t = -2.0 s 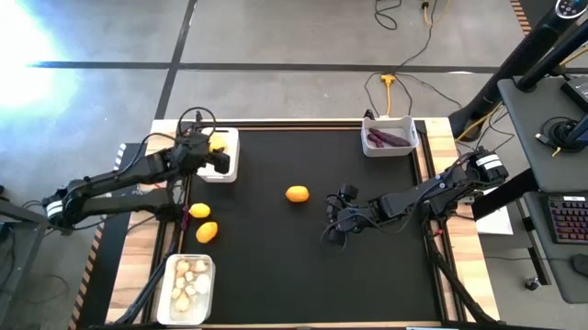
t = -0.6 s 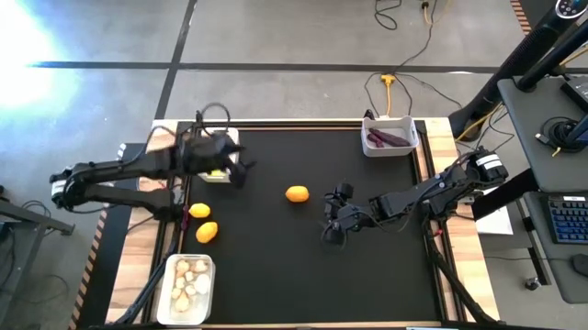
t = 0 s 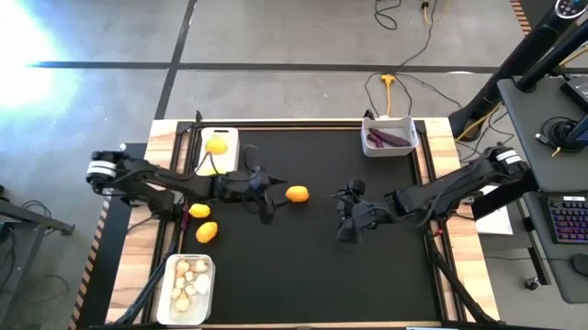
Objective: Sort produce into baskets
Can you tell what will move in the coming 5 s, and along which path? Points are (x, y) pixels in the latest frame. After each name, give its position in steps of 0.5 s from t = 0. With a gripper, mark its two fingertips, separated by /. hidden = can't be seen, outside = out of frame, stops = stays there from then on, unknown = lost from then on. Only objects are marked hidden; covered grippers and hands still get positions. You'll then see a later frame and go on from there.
orange-yellow fruit: (297, 193) (297, 193) (288, 187) (280, 180) hidden hidden (210, 160) stops
left gripper: (288, 181)/(288, 202) (294, 183)/(293, 203) (287, 178)/(287, 196) (281, 172)/(280, 190) (240, 155)/(245, 170) (212, 147)/(222, 161) (206, 150)/(220, 166) (213, 147)/(223, 166) (206, 202)/(198, 222) (203, 202)/(197, 222) (200, 202)/(197, 221)
right gripper: (331, 195)/(331, 222) (343, 207)/(343, 233) (342, 212)/(342, 237) (341, 216)/(340, 242) (340, 219)/(339, 244) (340, 220)/(339, 245) (340, 220)/(339, 245) (340, 220)/(339, 245) (339, 219)/(338, 244) (331, 223)/(330, 248) (324, 226)/(324, 252)

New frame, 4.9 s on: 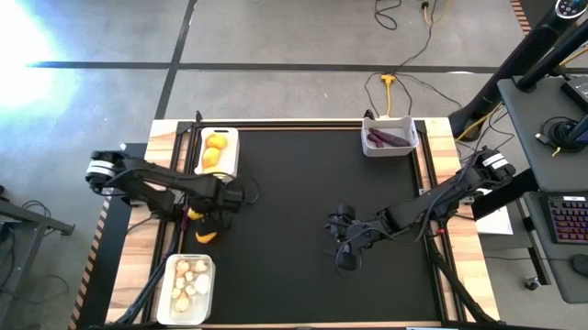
yellow lemon: (198, 211) (199, 210) hidden hidden hidden (230, 147) stops
left gripper: (200, 202)/(197, 222) (201, 203)/(198, 219) (216, 178)/(214, 193) (217, 177)/(214, 195) (218, 177)/(213, 196) (219, 176)/(213, 197) (215, 218)/(195, 234) (214, 225)/(193, 241) (216, 225)/(195, 241) (218, 229)/(196, 237) (216, 234)/(198, 232)
right gripper: (324, 226)/(324, 252) (323, 226)/(323, 252) (323, 226)/(323, 252) (323, 226)/(323, 252) (323, 225)/(322, 251) (322, 225)/(322, 251) (317, 225)/(314, 250) (312, 225)/(310, 250) (309, 225)/(307, 250) stops

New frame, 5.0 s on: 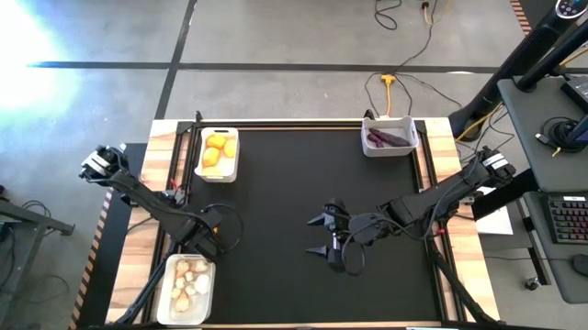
orange-yellow fruit: (208, 232) hidden hidden hidden (226, 164) stops
left gripper: (216, 234)/(198, 232) (214, 230)/(197, 230) (216, 202)/(207, 208) (218, 168)/(225, 178) (217, 153)/(232, 167) (209, 191)/(207, 210) (198, 205)/(195, 225) (190, 208)/(190, 228) (188, 210)/(188, 229) (190, 213)/(189, 230) (191, 217)/(190, 232)
right gripper: (307, 224)/(304, 250) (308, 224)/(304, 250) (310, 227)/(307, 252) (316, 234)/(315, 260) (319, 236)/(319, 264) (315, 236)/(319, 266) (313, 241)/(318, 269) stops

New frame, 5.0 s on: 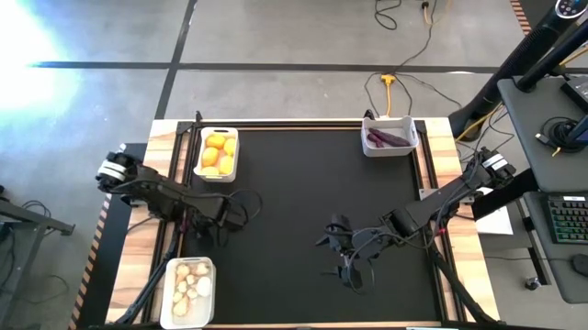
left gripper: (191, 217)/(190, 232) (194, 216)/(193, 228) (211, 217)/(210, 228) (210, 218)/(210, 229) (202, 214)/(202, 228) (193, 211)/(193, 227) (188, 206)/(188, 223) (188, 208)/(188, 225) (188, 214)/(187, 227) (191, 213)/(189, 226) (193, 212)/(192, 225)
right gripper: (314, 245)/(320, 273) (316, 247)/(321, 274) (316, 247)/(321, 274) (316, 247)/(321, 274) (318, 247)/(322, 274) (319, 247)/(324, 273) (324, 249)/(329, 276) stops

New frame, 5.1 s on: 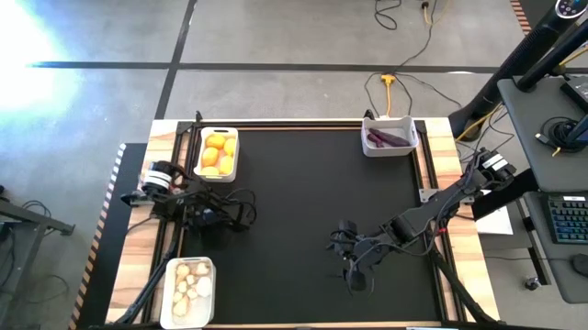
small purple sweet potato: hidden hidden hidden hidden (218, 229) hidden hidden hidden hidden hidden (274, 218)
left gripper: (194, 212)/(192, 225) (199, 210)/(198, 222) (204, 209)/(203, 219) (209, 211)/(208, 222) (228, 218)/(225, 234) (216, 219)/(212, 236) (217, 220)/(213, 235) (223, 223)/(220, 234) (239, 221)/(236, 229) (264, 212)/(264, 223) (259, 200)/(266, 208)
right gripper: (325, 248)/(329, 276) (325, 248)/(328, 275) (324, 247)/(328, 274) (325, 249)/(329, 276) (325, 249)/(328, 275) (325, 248)/(327, 276) (324, 249)/(326, 276) (323, 249)/(326, 277) (321, 249)/(325, 277) (314, 245)/(319, 273) (286, 230)/(290, 252)

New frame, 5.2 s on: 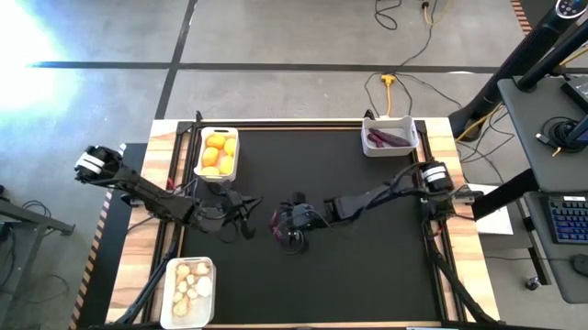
small purple sweet potato: (275, 218) hidden hidden hidden hidden hidden hidden hidden hidden (379, 143) (379, 143)
small reddish-purple sweet potato: (277, 234) hidden hidden hidden hidden hidden (295, 227) stops
left gripper: (253, 195)/(263, 199) (252, 195)/(264, 197) (250, 193)/(262, 195) (248, 191)/(259, 193) (247, 190)/(258, 192) (247, 190)/(258, 192) (247, 190)/(258, 191) (248, 189)/(259, 190) (249, 188)/(260, 190) (252, 186)/(264, 187) (260, 181)/(272, 181)
right gripper: (272, 225)/(277, 245) (267, 212)/(275, 231) (273, 211)/(279, 226) (279, 210)/(283, 221) (298, 196)/(302, 204) (339, 163)/(343, 170) (368, 141)/(372, 148) (348, 170)/(350, 180) (328, 199)/(329, 212) (307, 222)/(307, 237) (294, 222)/(295, 237)

